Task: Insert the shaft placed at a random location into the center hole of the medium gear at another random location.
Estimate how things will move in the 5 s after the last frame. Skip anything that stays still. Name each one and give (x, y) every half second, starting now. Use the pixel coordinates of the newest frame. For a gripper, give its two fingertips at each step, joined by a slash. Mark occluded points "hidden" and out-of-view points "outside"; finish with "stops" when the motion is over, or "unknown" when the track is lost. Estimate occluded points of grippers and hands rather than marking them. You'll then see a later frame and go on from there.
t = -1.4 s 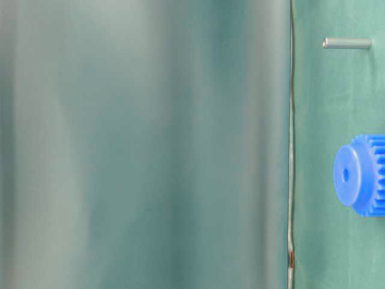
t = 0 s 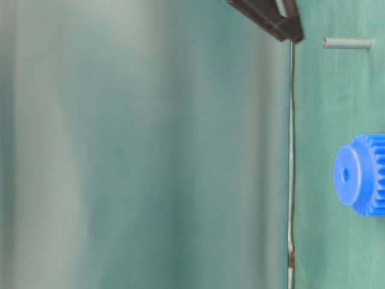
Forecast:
silver metal shaft: (347, 43) (347, 43) (347, 44) (346, 44) (308, 46) (284, 46) (289, 84) (293, 145) (298, 170) (319, 173) (333, 175)
black robot gripper: (299, 40)/(284, 39) (325, 47)/(306, 43) (332, 52)/(322, 47) (328, 52)/(325, 47) (288, 52)/(286, 48) (265, 53)/(264, 48) (270, 91)/(268, 86) (271, 153)/(270, 147) (276, 178)/(275, 173) (297, 182)/(295, 176) (312, 183)/(310, 178)

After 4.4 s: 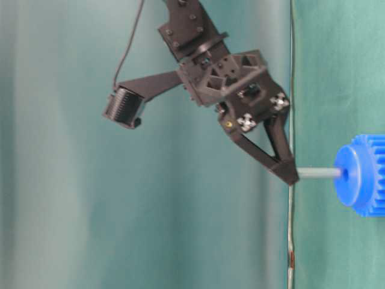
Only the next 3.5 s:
silver metal shaft: (317, 173) (328, 175) (354, 175) (357, 175) (359, 175) stops
black robot gripper: (294, 181)/(293, 176) (307, 183)/(305, 178) (332, 182)/(330, 177) (339, 184)/(330, 174) (345, 186)/(330, 171) (346, 184)/(326, 165) (324, 171)/(306, 153) (302, 157)/(287, 140)

